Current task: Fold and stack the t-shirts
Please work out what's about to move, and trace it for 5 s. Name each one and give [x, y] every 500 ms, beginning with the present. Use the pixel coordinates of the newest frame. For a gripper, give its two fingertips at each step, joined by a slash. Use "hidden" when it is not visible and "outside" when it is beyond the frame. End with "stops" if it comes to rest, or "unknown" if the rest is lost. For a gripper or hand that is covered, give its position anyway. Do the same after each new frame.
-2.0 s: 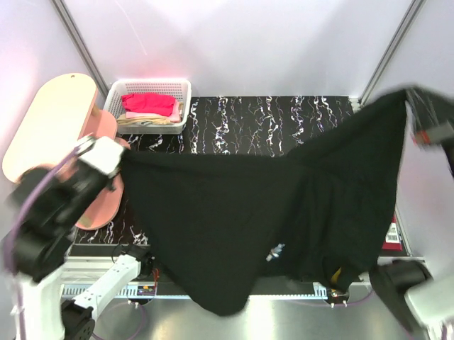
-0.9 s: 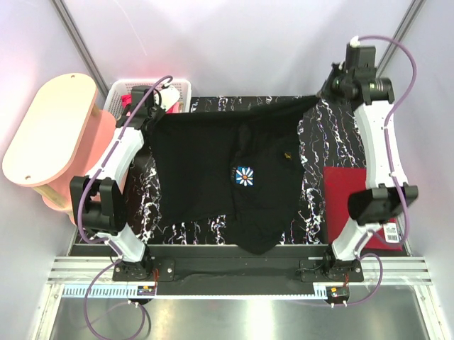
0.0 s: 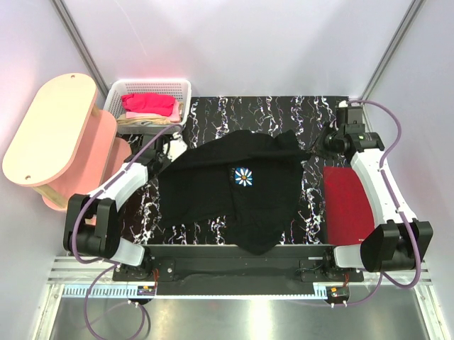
left gripper: [160, 173]/[157, 170] [163, 184]/[151, 170] [179, 204]/[168, 189] [182, 204]/[171, 191] [177, 208]/[166, 193] [162, 219]/[152, 204] [155, 218]/[146, 203] [155, 201]/[145, 186] [166, 203]/[156, 188] [168, 203]/[158, 189] [160, 208]/[150, 194]
right gripper: [309, 150]/[310, 153] [294, 155]/[309, 165] [279, 148]/[295, 160] [281, 149]/[297, 161] [284, 154]/[299, 167] [291, 156]/[306, 169] [309, 156]/[324, 170] [294, 165]/[312, 178] [283, 175]/[302, 186] [283, 181]/[302, 193] [287, 181]/[306, 193]

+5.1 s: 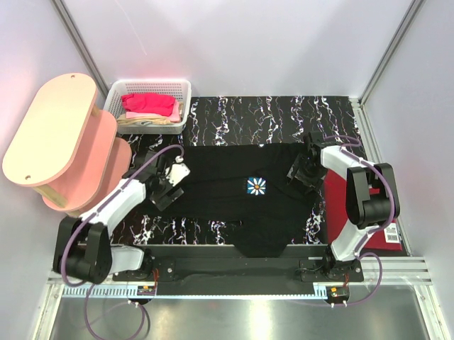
left gripper: [160, 209]/[149, 195] [167, 189]/[155, 176] [162, 172]/[150, 160] [162, 173]/[150, 161] [161, 181]/[149, 169] [164, 187]/[151, 175] [163, 184]/[150, 174] [161, 183]/[149, 174] [162, 184]/[147, 174] [163, 184]/[149, 177] [163, 186]/[149, 178]
right gripper: [287, 181]/[306, 193] [270, 176]/[292, 184] [247, 214]/[266, 217] [245, 217]/[264, 220] stops

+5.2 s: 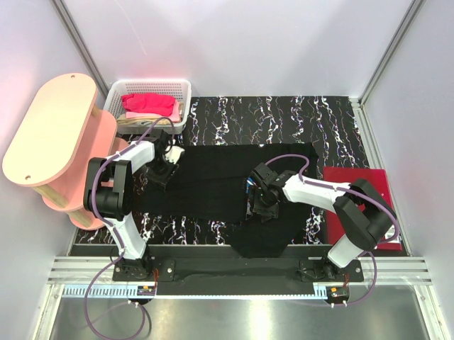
black t-shirt with daisy print: [234, 191] [233, 191] [232, 191] [229, 191] [229, 191] [229, 191] [228, 192] [228, 192] [227, 192] [224, 193] [221, 193]
left gripper: [163, 186]/[149, 178] [163, 182]/[149, 174] [162, 178]/[148, 170] [158, 174]/[146, 166] [157, 166]/[145, 158] [161, 163]/[146, 155] [164, 170]/[148, 164] [163, 169]/[145, 163] [160, 166]/[143, 162] [158, 164]/[142, 159] [161, 161]/[144, 155]
right gripper: [247, 218]/[262, 222] [247, 219]/[262, 222] [247, 220]/[261, 223] [247, 220]/[260, 223] [247, 220]/[260, 223] [247, 220]/[260, 223] [247, 221]/[260, 224] [247, 222]/[258, 224] [246, 223]/[257, 226] [251, 229]/[265, 231] [262, 230]/[284, 231]

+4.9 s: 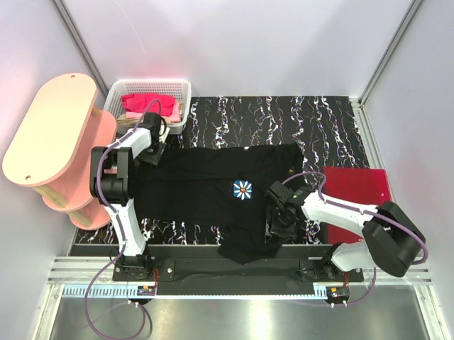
left gripper: [155, 164]/[139, 157] [181, 158]/[164, 150] [209, 171]/[195, 160] [208, 177]/[194, 165] [207, 177]/[194, 165] [206, 179]/[193, 167] [204, 180]/[192, 168] stops
right gripper: [266, 241]/[287, 242] [256, 201]/[280, 203] [267, 199]/[290, 201] [268, 195]/[290, 197] [273, 189]/[292, 191] [269, 187]/[285, 187] [259, 187]/[272, 186] [250, 188]/[258, 184] [249, 192]/[257, 187] [253, 196]/[261, 191] [253, 197]/[262, 192]

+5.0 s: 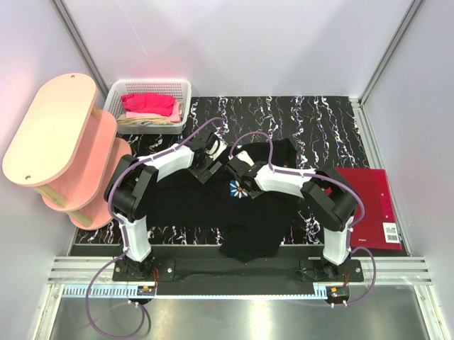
right gripper: [253, 198]/[262, 193] [254, 191]/[262, 187] [260, 166]/[273, 164] [264, 156]/[282, 156] [267, 162]/[285, 163] [269, 168]/[289, 170] [271, 169]/[291, 171] [273, 165]/[292, 167] [271, 163]/[294, 168] [273, 165]/[294, 169] [275, 163]/[293, 167]

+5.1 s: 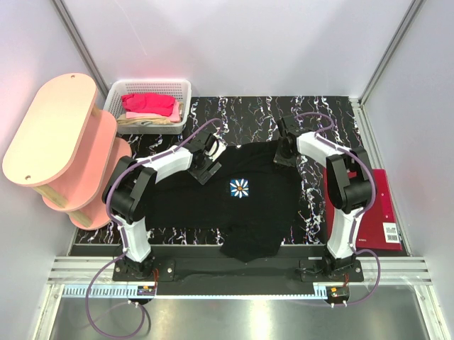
left gripper: [202, 183]/[189, 171] [202, 183]/[189, 171] [202, 183]/[189, 171] [202, 183]/[189, 171] [199, 187]/[187, 174] [199, 187]/[187, 174] [199, 187]/[187, 174] [200, 188]/[187, 175] [200, 188]/[187, 175] [192, 174]/[179, 163] [173, 185]/[158, 175]
right gripper: [275, 163]/[293, 166] [280, 148]/[286, 150] [283, 181]/[288, 183] [273, 179]/[289, 185] [278, 157]/[296, 166] [282, 157]/[297, 164] [286, 153]/[300, 160] [291, 144]/[308, 153] [285, 140]/[306, 146] [268, 145]/[287, 151] [246, 149]/[262, 156]

